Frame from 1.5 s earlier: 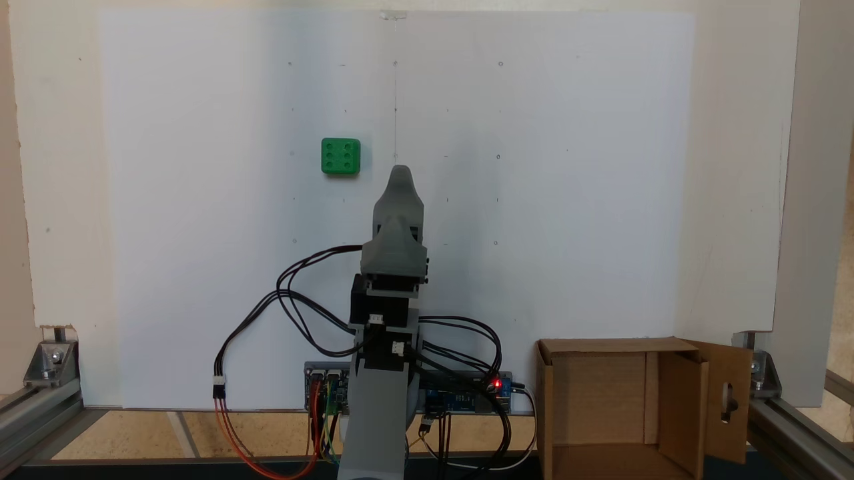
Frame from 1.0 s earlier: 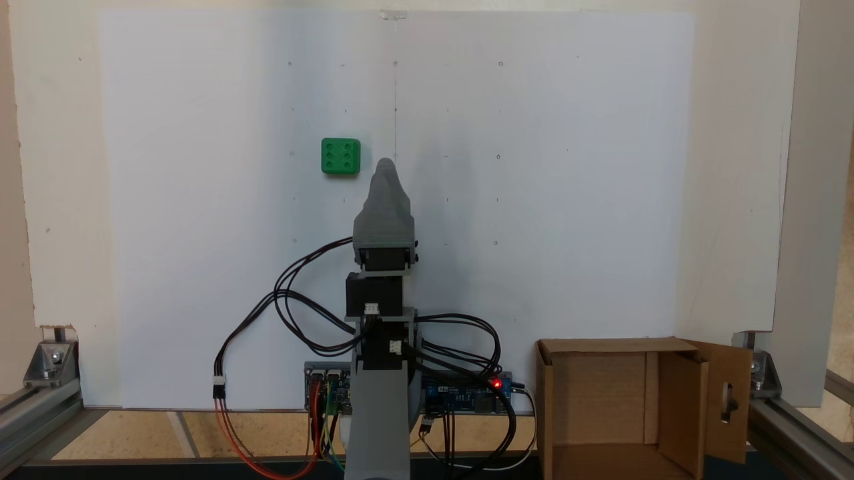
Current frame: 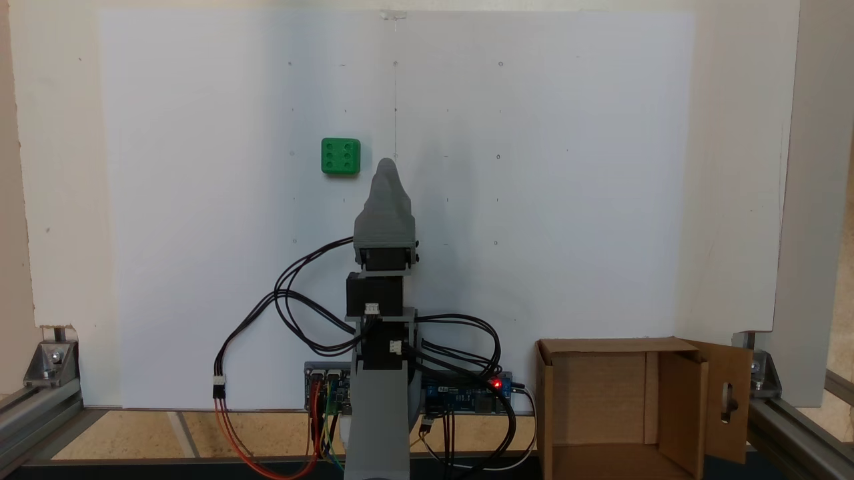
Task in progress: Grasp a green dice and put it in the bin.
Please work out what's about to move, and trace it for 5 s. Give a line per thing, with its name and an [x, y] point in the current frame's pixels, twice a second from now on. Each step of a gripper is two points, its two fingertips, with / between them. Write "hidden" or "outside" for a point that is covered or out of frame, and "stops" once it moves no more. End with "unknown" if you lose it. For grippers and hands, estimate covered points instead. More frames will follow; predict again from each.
gripper: [380, 182]/[384, 176] [390, 126]/[392, 142] [330, 126]/[331, 165] [320, 166]/[321, 224] [327, 143]/[324, 202] [329, 126]/[326, 182] [334, 128]/[330, 182] [337, 122]/[333, 175] [340, 119]/[336, 171] [345, 123]/[340, 173] [348, 118]/[341, 168]

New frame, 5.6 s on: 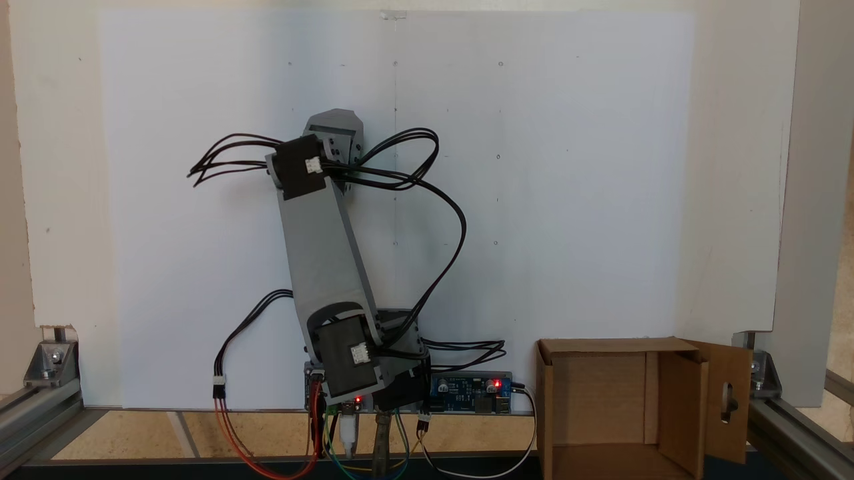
green dice: hidden hidden hidden hidden hidden hidden [611, 317] [613, 339] [615, 366] [617, 393] [618, 399]
gripper: [347, 120]/[341, 164] [350, 132]/[345, 168] [350, 142]/[346, 167] [350, 142]/[346, 167] [341, 142]/[336, 169] [404, 138]/[388, 165] [642, 270]/[607, 278] [670, 403]/[638, 404] [707, 401]/[643, 404] [642, 197]/[576, 224] [355, 125]/[360, 165]

